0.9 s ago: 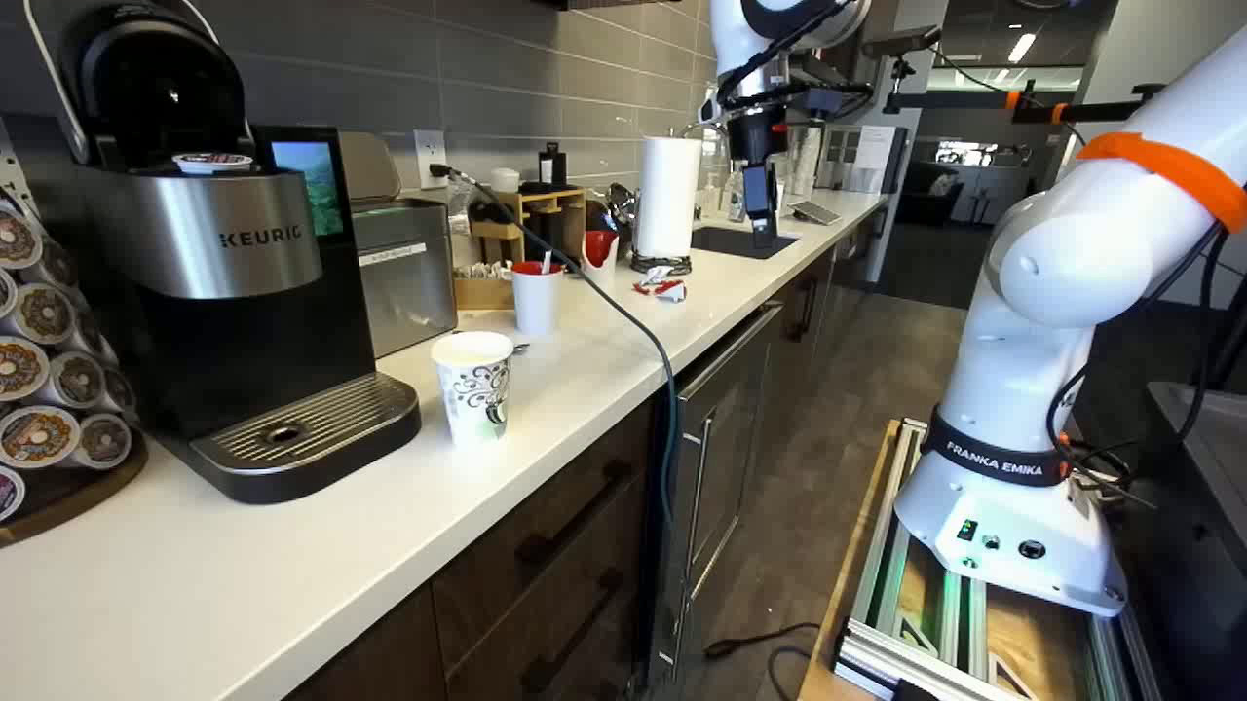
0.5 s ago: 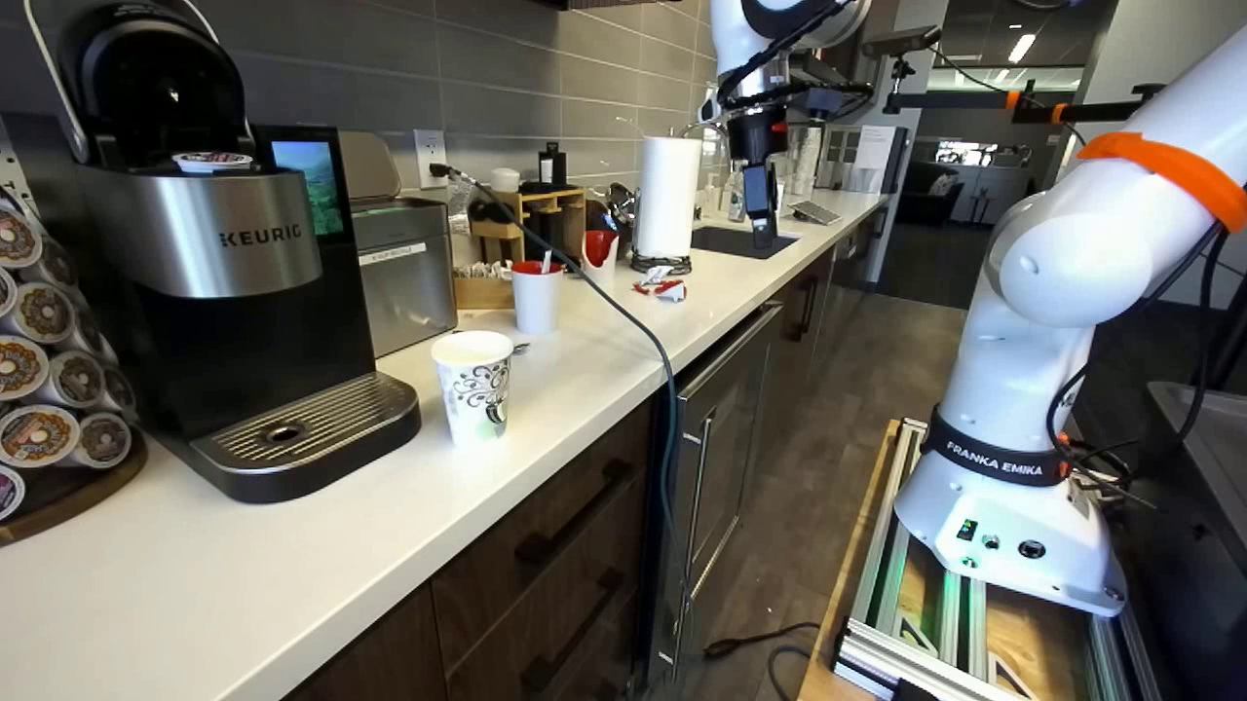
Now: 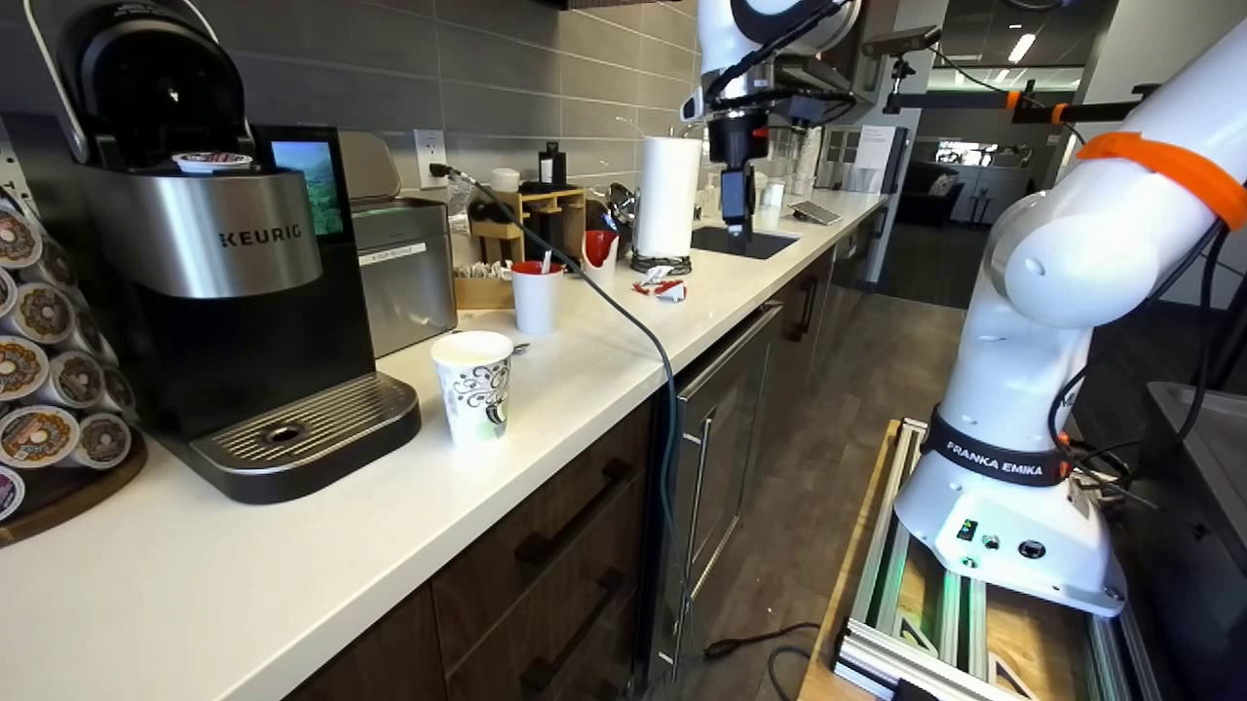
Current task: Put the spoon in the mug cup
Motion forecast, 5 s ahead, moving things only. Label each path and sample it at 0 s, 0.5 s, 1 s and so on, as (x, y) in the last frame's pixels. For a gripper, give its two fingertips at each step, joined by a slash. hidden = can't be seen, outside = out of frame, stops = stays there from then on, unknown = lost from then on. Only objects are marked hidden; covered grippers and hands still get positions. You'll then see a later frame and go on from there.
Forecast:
gripper: (745, 244)/(738, 255) (640, 268)/(619, 286) (616, 275)/(589, 292) (616, 274)/(589, 291) (559, 286)/(519, 298) (530, 275)/(491, 296) (511, 320)/(470, 345) (500, 316)/(459, 333) (500, 314)/(458, 329) (498, 323)/(460, 340) (510, 324)/(477, 339)

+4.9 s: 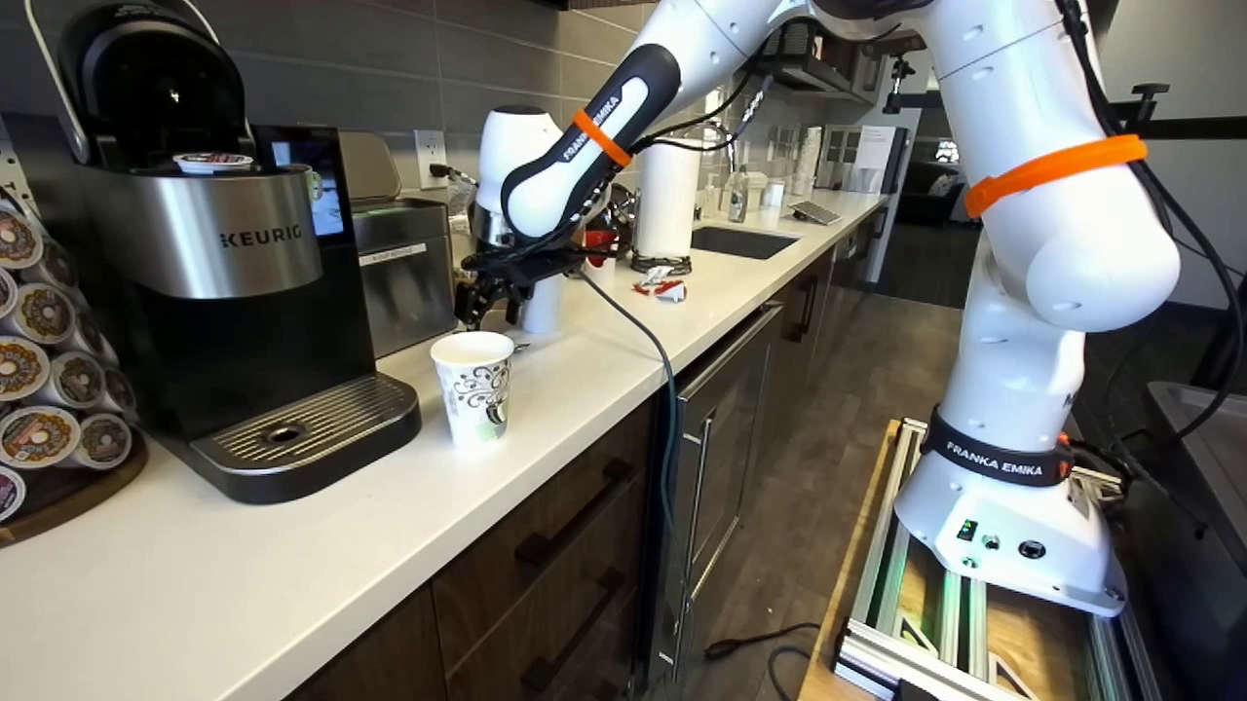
metal spoon: (493, 356) (493, 355) (489, 343) (485, 277) (483, 224) (500, 240) (517, 256) (531, 270) (532, 277) stops
gripper: (509, 322)/(474, 338) (501, 339)/(487, 346) (490, 337)/(486, 339) (488, 279)/(484, 279) (494, 212)/(490, 212) (508, 202)/(504, 201) (528, 235)/(524, 234) (520, 243)/(516, 242) (533, 244)/(521, 243) (534, 235)/(507, 231) (571, 220)/(530, 213)

